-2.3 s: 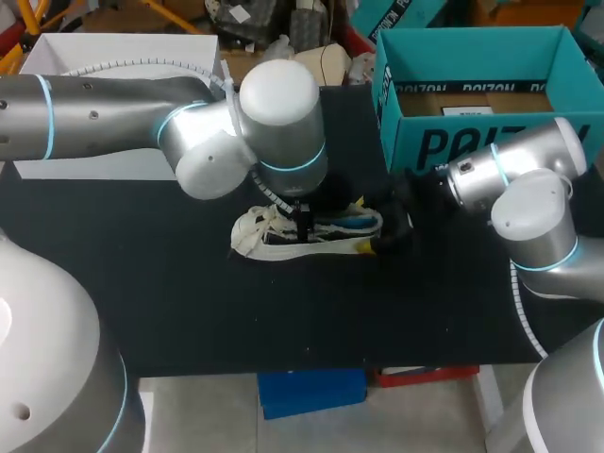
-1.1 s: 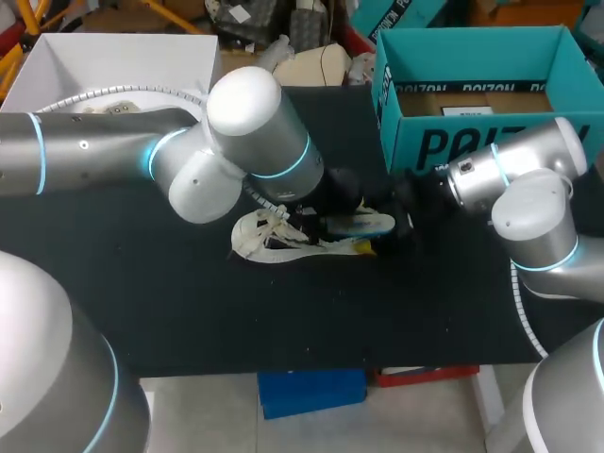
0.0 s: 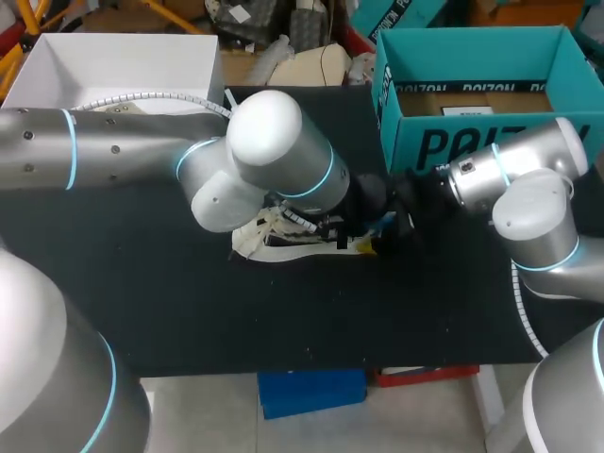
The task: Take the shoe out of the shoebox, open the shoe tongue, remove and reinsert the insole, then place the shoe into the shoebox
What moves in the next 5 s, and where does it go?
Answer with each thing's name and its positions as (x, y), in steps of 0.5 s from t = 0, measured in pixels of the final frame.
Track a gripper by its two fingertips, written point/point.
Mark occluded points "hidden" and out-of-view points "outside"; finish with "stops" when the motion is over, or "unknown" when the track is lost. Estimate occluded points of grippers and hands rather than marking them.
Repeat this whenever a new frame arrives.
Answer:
blue and white insole: (328, 226) (339, 218) (359, 203) (374, 157) (366, 155) (375, 129) (384, 103) (389, 89) (388, 91) stops
robot's left gripper: (366, 226)/(366, 235) (368, 232)/(367, 236) (399, 193)/(399, 197) (405, 145)/(405, 148) (399, 141)/(399, 145) (393, 80)/(393, 81) (412, 35)/(413, 36) (412, 29)/(413, 29) stops
robot's right gripper: (354, 248)/(350, 217) (354, 248)/(350, 217) (354, 248)/(350, 217) (354, 248)/(350, 217) (354, 248)/(350, 217) (354, 248)/(350, 217) (354, 248)/(350, 217) (354, 248)/(350, 217) (362, 252)/(358, 218) (378, 250)/(374, 219) (368, 244)/(369, 211)

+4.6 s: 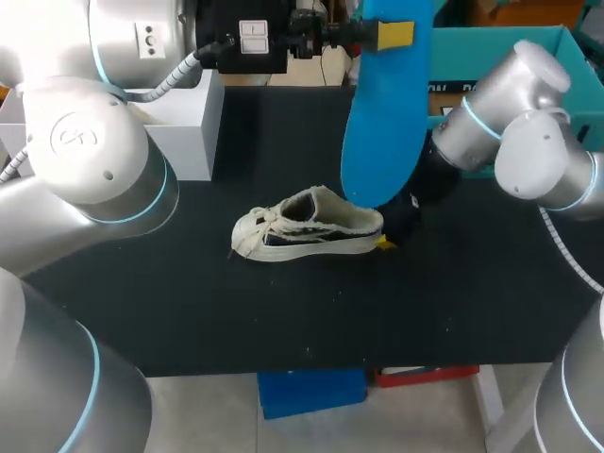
robot's right gripper: (377, 246)/(374, 216) (367, 245)/(368, 212) (359, 244)/(357, 210) (353, 246)/(350, 213) (348, 245)/(345, 211) (358, 248)/(358, 214) (360, 253)/(360, 220) (360, 256)/(361, 223) (368, 254)/(368, 222) (369, 228)/(367, 196) (345, 223)/(340, 189)

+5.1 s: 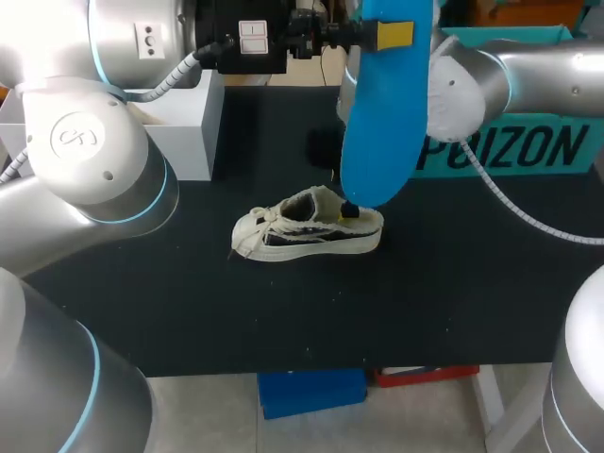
white and black canvas sneaker: (308, 229) (308, 229) (308, 228) (311, 213) (314, 197) (328, 195) (329, 195) (325, 213) (325, 215) stops
robot's right gripper: (341, 221)/(335, 187) (325, 220)/(318, 187) (321, 212)/(318, 200) (320, 207)/(319, 205) (330, 183)/(330, 182) (343, 183)/(344, 183) (344, 186)/(346, 186) (337, 207)/(339, 207) (321, 205)/(345, 203) (302, 169)/(347, 169) (316, 159)/(352, 167)

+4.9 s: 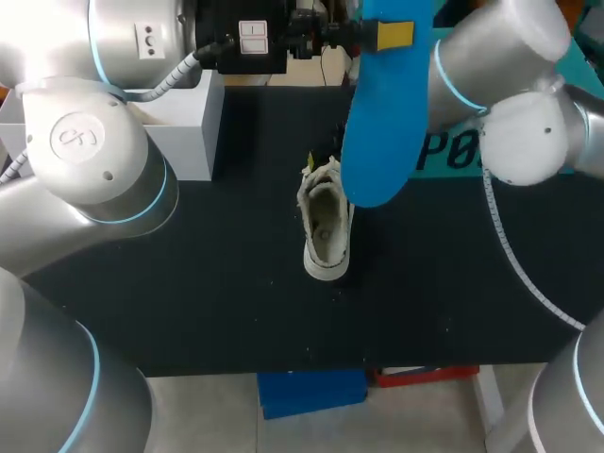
blue and white insole: (388, 93) (388, 93) (388, 93) (388, 93) (388, 93) (392, 94) (388, 114) (385, 123) (375, 146) (365, 169) (356, 184)
robot's left gripper: (410, 30)/(411, 31) (410, 31)/(411, 31) (410, 31)/(411, 31) (410, 31)/(411, 31) (410, 31)/(411, 31) (420, 49)/(421, 52) (409, 89)/(410, 93) (408, 94)/(409, 98) (390, 149)/(390, 155) (372, 175)/(372, 181) (370, 185)/(370, 190)
robot's right gripper: (312, 165)/(350, 169) (328, 149)/(356, 163) (334, 142)/(354, 165) (339, 137)/(352, 165) (343, 133)/(350, 163) stops

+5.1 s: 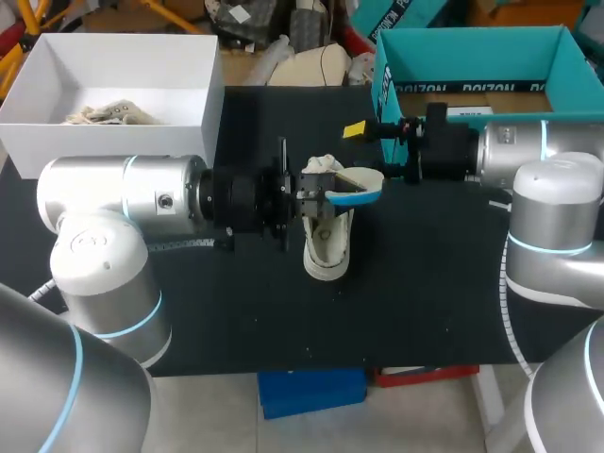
blue and white insole: (355, 186) (335, 205) (336, 203) (332, 217) (330, 205) (328, 182) (328, 174) (328, 173) stops
robot's left gripper: (364, 190)/(364, 196) (341, 219)/(342, 224) (342, 218)/(342, 222) (334, 253)/(334, 256) (336, 236)/(336, 238) (333, 209)/(333, 211) (334, 203)/(333, 206) (334, 203)/(333, 205) (334, 203)/(334, 205) (334, 202)/(333, 205) (329, 204)/(322, 219)
robot's right gripper: (343, 135)/(350, 164) (344, 135)/(351, 164) (344, 135)/(351, 165) (344, 135)/(351, 165) (344, 135)/(351, 165) (344, 135)/(351, 165) (344, 135)/(350, 165) (339, 149)/(341, 172) (324, 165)/(326, 179) (330, 164)/(330, 166) (330, 163)/(331, 164)

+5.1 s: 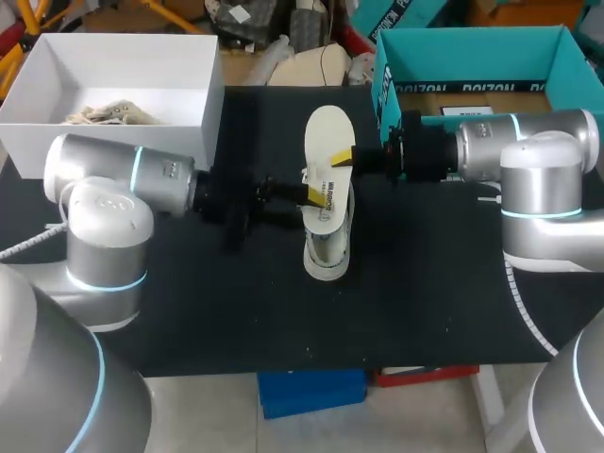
robot's left gripper: (324, 205)/(312, 223) (313, 200)/(284, 218) (330, 199)/(290, 211) (341, 195)/(295, 209) (352, 189)/(300, 201) (353, 189)/(298, 196) (352, 168)/(298, 173) (351, 130)/(300, 136) (364, 101)/(316, 107) (366, 94)/(318, 101) (348, 120)/(298, 127)

